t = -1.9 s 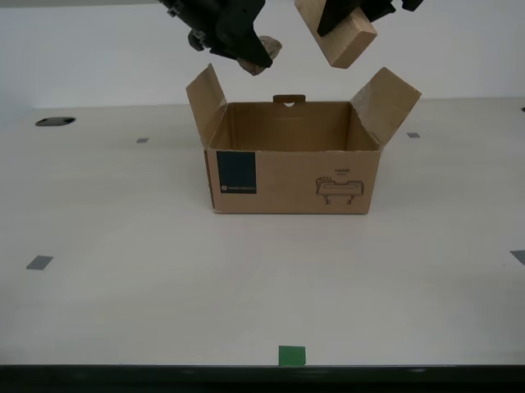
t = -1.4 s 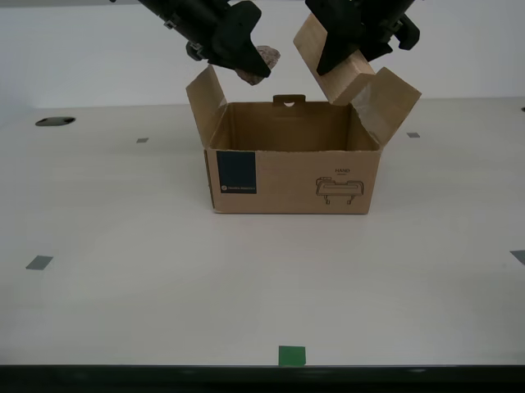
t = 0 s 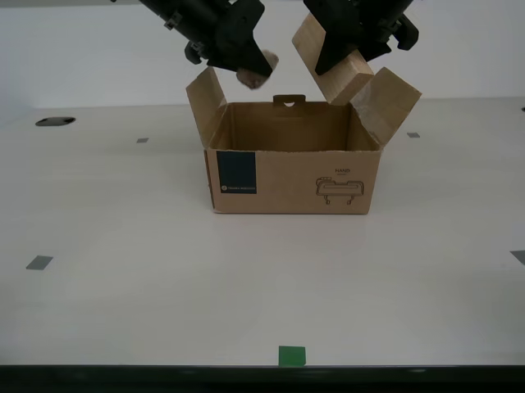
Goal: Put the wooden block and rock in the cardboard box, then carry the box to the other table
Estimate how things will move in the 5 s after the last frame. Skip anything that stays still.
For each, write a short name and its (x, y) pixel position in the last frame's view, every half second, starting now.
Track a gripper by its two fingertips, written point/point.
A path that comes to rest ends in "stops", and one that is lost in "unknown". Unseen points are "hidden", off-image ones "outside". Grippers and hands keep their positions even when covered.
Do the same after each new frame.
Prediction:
wooden block: (333, 57) (326, 100) (320, 142) (318, 151) stops
left gripper: (255, 75)/(270, 75) (254, 76)/(274, 74) (253, 76)/(277, 73) (253, 77)/(279, 71) (251, 55)/(282, 40) outside outside outside (166, 29)/(202, 5) (176, 61)/(210, 38) (177, 61)/(211, 37)
right gripper: (317, 74)/(338, 73) (313, 73)/(341, 74) (308, 71)/(343, 75) (306, 69)/(344, 73) (307, 35)/(347, 45) outside outside outside outside (414, 37)/(463, 49) (397, 60)/(443, 75)

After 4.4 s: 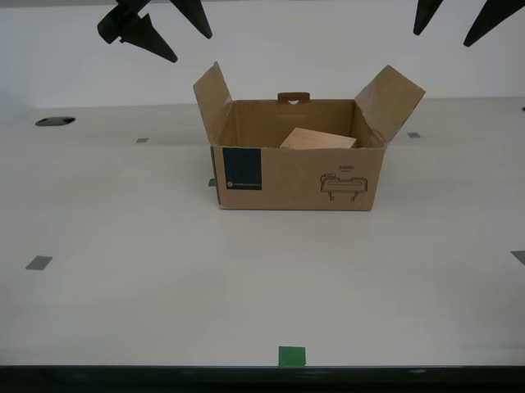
left gripper: (176, 61)/(210, 38) (177, 61)/(211, 37) (178, 61)/(212, 37) (181, 66)/(216, 43) (187, 81)/(223, 61) (195, 96)/(232, 77) (198, 102)/(236, 85) (199, 108)/(237, 93) (198, 122)/(236, 110) (200, 120)/(238, 107) (201, 117)/(239, 103)
right gripper: (416, 34)/(466, 45) (400, 57)/(446, 72) (381, 79)/(424, 98) (366, 93)/(407, 115) (362, 95)/(404, 117) (361, 95)/(403, 117) (360, 95)/(402, 116) (357, 95)/(399, 116) stops

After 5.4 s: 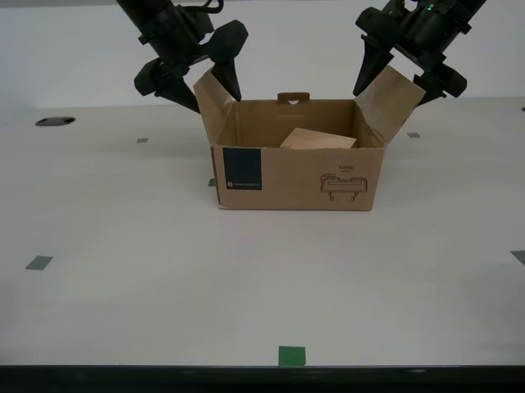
open cardboard box: (302, 148) (301, 148) (301, 148) (300, 148) (300, 146) (300, 128) (299, 89) (299, 37) (299, 14) (301, 3) (303, 14)
wooden block: (318, 151) (319, 151) (319, 151) (319, 151) (320, 150) (320, 132) (320, 92) (324, 40) (323, 13) (324, 2) (326, 11)
left gripper: (203, 115)/(240, 101) (210, 111)/(230, 104) (217, 108)/(221, 106) (217, 108)/(221, 106) (218, 106)/(222, 104) (219, 88)/(223, 86) (218, 52)/(222, 50) outside outside outside outside
right gripper: (354, 95)/(396, 116) (362, 105)/(384, 116) (369, 115)/(374, 118) (373, 121)/(377, 122) (372, 120)/(377, 122) (372, 102)/(376, 104) (371, 58)/(375, 59) outside outside outside outside

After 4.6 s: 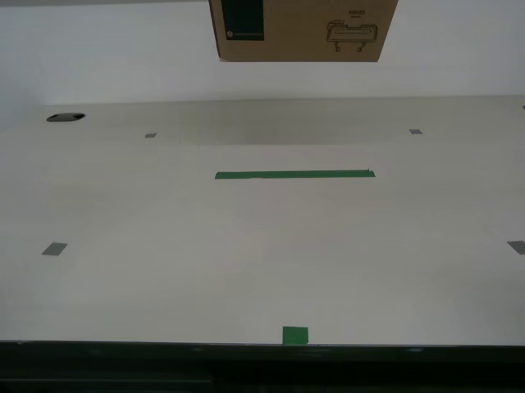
open cardboard box: (302, 0) (303, 18) (310, 35) (312, 45) (313, 48) stops
wooden block: (324, 0) (326, 14) (333, 35) (337, 43) (338, 45) stops

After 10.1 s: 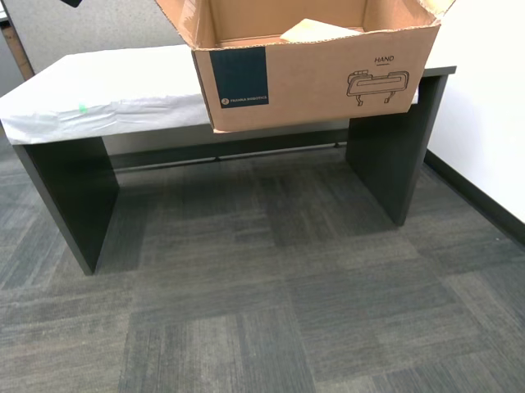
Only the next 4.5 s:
open cardboard box: (309, 44) (309, 43) (308, 40) (308, 40) (308, 39) (308, 38) (307, 38) (305, 36) (303, 32) (301, 31)
wooden block: (333, 47) (334, 45) (334, 43) (334, 43) (334, 42) (334, 41) (333, 41) (332, 39) (331, 34) (330, 33)

